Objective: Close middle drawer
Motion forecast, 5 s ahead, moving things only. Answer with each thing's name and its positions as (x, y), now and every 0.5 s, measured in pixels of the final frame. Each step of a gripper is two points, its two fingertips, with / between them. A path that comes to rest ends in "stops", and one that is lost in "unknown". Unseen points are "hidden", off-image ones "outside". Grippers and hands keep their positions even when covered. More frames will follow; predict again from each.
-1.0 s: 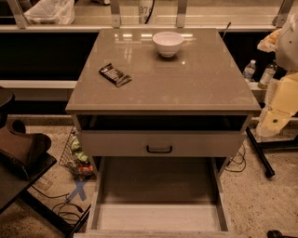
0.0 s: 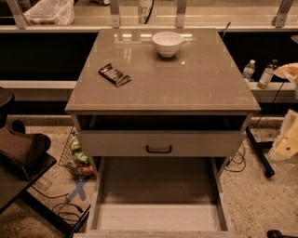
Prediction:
robot gripper: (275, 72)/(272, 156) (283, 113)/(275, 194) (286, 148)/(277, 232) (280, 162)/(270, 233) (261, 203)/(250, 235) outside outside outside outside outside outside

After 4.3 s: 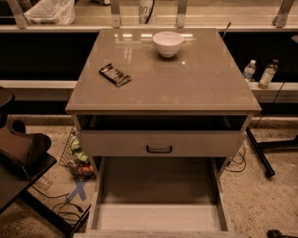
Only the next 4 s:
grey wooden drawer with black handle: (158, 198) (158, 196) (158, 194) (158, 190) (158, 186) (158, 172) (158, 167) (158, 165) (158, 159)
robot gripper: outside outside outside (187, 236)/(185, 236) (183, 226)/(181, 230) (181, 204)/(180, 208) (179, 196)/(178, 199) (177, 192)/(176, 195) (175, 184)/(173, 187)

